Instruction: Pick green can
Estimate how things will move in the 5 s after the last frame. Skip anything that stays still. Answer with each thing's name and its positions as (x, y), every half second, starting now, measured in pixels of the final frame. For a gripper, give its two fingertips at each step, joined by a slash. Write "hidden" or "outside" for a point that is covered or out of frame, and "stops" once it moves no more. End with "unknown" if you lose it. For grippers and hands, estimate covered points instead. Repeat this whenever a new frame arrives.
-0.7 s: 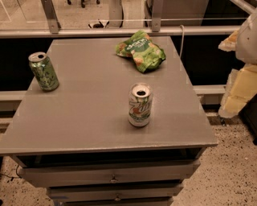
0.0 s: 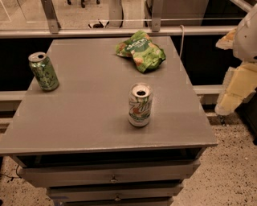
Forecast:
green soda can: (44, 72) (44, 72) (44, 72) (44, 72) (44, 72) (44, 72) (44, 72) (44, 71) (44, 71) (45, 70) (49, 69)
robot gripper: (220, 111)/(217, 45) (188, 89)/(187, 33) (150, 74)/(156, 27) (124, 66)/(134, 26) (112, 62)/(124, 23) (93, 61)/(105, 24) (69, 68)/(80, 32) (50, 73)/(60, 40) (42, 74)/(51, 50) (38, 73)/(45, 57) (42, 71)/(50, 56)

